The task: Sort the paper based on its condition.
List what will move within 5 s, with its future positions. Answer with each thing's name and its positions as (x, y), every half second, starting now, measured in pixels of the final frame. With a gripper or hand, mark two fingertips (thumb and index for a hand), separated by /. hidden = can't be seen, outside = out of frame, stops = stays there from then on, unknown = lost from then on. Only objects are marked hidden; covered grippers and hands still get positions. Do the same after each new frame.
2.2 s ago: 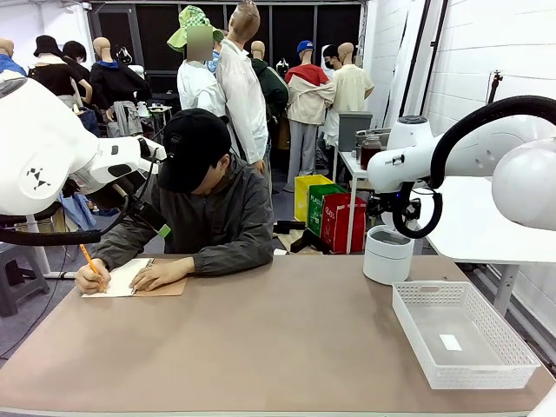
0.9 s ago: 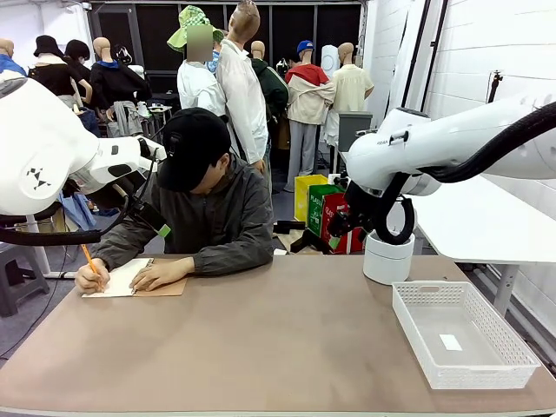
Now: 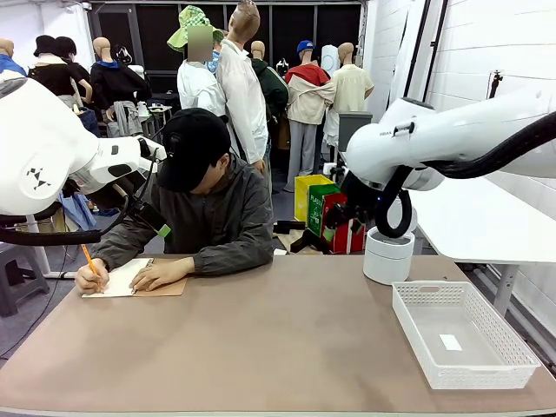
robot's right gripper: (353, 234)/(327, 239) (327, 213)/(305, 224) (331, 221)/(317, 236) (331, 217)/(317, 232) stops

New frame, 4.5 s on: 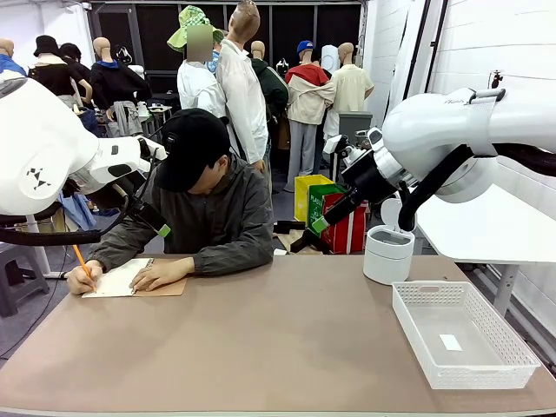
orange pencil: (84, 268) (84, 268) (83, 268) (83, 268) (83, 268) (82, 268) (79, 268) (116, 266) (142, 266) (204, 285) (203, 285)
hand on the left: (93, 282)/(92, 290) (92, 282)/(91, 289) (89, 281)/(89, 289) (89, 281)/(88, 289) (89, 281)/(87, 289) (88, 281)/(86, 289) (85, 280)/(82, 288) (115, 267)/(110, 277) (126, 260)/(120, 269) (129, 287)/(123, 294) (128, 281)/(125, 287)
hand on the right: (142, 270)/(130, 286) (142, 270)/(130, 286) (142, 270)/(130, 286) (142, 270)/(130, 286) (142, 270)/(130, 286) (142, 270)/(130, 286) (142, 270)/(130, 286) (145, 260)/(140, 275) (152, 258)/(150, 267) (205, 272)/(202, 281) (203, 273)/(200, 281)

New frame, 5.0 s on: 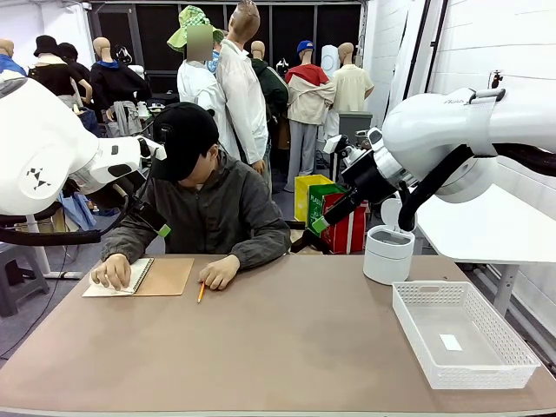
white sheet of paper: (119, 276) (119, 276) (119, 276) (119, 276) (122, 272) (129, 262) (146, 242) (155, 224) (159, 229) (162, 234) (164, 233)
hand on the left: (128, 281)/(125, 287) (128, 280)/(126, 287) (129, 284)/(120, 293) (125, 290)/(116, 295) (134, 280)/(127, 288) (148, 268)/(139, 274) (172, 237)/(166, 242) (173, 208)/(168, 215) (169, 212)/(158, 222) (165, 215)/(149, 228) (166, 215)/(149, 228)
hand on the right: (203, 273)/(200, 281) (203, 273)/(199, 281) (175, 271)/(171, 282) (149, 275)/(142, 290) (147, 277)/(138, 292) (147, 279)/(137, 294) (146, 279)/(137, 294) (149, 276)/(141, 289) (164, 259)/(161, 269) (180, 242)/(182, 248) (182, 244)/(184, 249)

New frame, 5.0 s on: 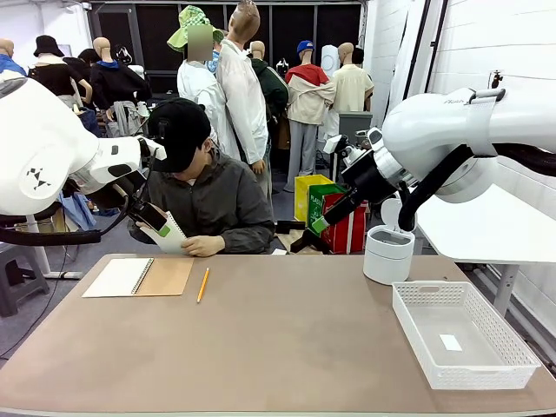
white sheet of paper: (164, 233) (176, 222) (185, 228) (200, 237) (238, 239) (261, 235) (273, 244) (277, 249) (279, 249) stops
hand on the left: (166, 215)/(149, 228) (159, 208)/(154, 227) (159, 221)/(156, 235) (159, 239)/(156, 248) (149, 261)/(148, 269) (152, 265)/(149, 273) (153, 264)/(149, 273) (152, 265)/(149, 274) (156, 264)/(152, 273) (148, 266)/(146, 275) (150, 267)/(146, 276)
hand on the right: (182, 244)/(184, 249) (192, 240)/(199, 244) (205, 239)/(206, 245) (223, 240)/(217, 247) (254, 241)/(245, 248) (272, 238)/(261, 247) (275, 243)/(266, 253) (277, 246)/(268, 257) stops
robot's right gripper: (329, 215)/(315, 228) (329, 215)/(315, 228) (329, 215)/(315, 228) (329, 216)/(315, 229) (330, 216)/(315, 229) (329, 216)/(315, 229) (343, 216)/(320, 215) (352, 220)/(327, 214) (355, 228)/(329, 214) (349, 243)/(333, 210) (348, 243)/(336, 208)

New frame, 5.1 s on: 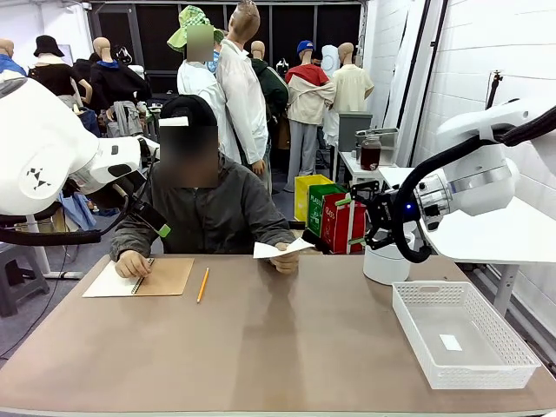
white sheet of paper: (283, 248) (284, 250) (286, 251) (287, 252) (289, 253) (290, 253) (306, 249) (333, 244) (365, 256) (397, 268) (418, 284)
hand on the left: (150, 268)/(146, 276) (152, 266)/(149, 275) (153, 268)/(149, 274) (154, 269)/(150, 274) (155, 270)/(150, 275) (155, 270)/(150, 275) (151, 268)/(147, 275) (146, 264)/(142, 274) (136, 265)/(123, 270) (126, 266)/(104, 266) (135, 260)/(122, 259)
hand on the right: (279, 246)/(271, 257) (280, 247)/(272, 259) (280, 247)/(273, 260) (281, 248)/(274, 262) (281, 248)/(275, 262) (282, 248)/(275, 262) (271, 253)/(266, 267) (251, 260)/(253, 275) (222, 255)/(221, 267) (193, 250)/(189, 259) (163, 249)/(157, 262)
robot's right gripper: (347, 243)/(336, 207) (336, 261)/(326, 226) (321, 261)/(312, 226) (315, 262)/(307, 229) (309, 261)/(302, 235) (305, 255)/(303, 247) (308, 253)/(308, 252) (346, 236)/(346, 236) (405, 253)/(405, 253) (404, 254)/(404, 254) (434, 274)/(434, 274)

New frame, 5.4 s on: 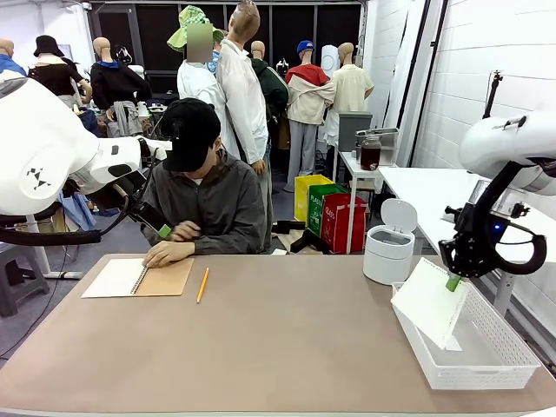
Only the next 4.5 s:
white sheet of paper: (431, 302) (427, 299) (433, 303) (438, 314) (441, 325) (444, 331) (447, 337) stops
hand on the left: (186, 238)/(198, 233) (204, 241)/(214, 241) (205, 241)/(215, 241) (205, 241)/(215, 241) (205, 241)/(216, 241) (206, 240)/(216, 240) (203, 239)/(213, 239) (200, 239)/(211, 239) (200, 241)/(211, 242) (200, 242)/(210, 245)
hand on the right: (153, 250)/(143, 264) (153, 249)/(144, 263) (154, 249)/(145, 263) (154, 249)/(146, 263) (154, 249)/(146, 263) (153, 249)/(145, 262) (154, 245)/(145, 256) (164, 243)/(158, 251) (183, 246)/(191, 252) (198, 248)/(217, 252)
robot's right gripper: (451, 291)/(451, 291) (450, 297)/(450, 297) (457, 306)/(456, 306) (462, 318)/(462, 318) (462, 324)/(462, 324) (473, 328)/(465, 325) (486, 324)/(456, 316) (495, 317)/(452, 307) stops

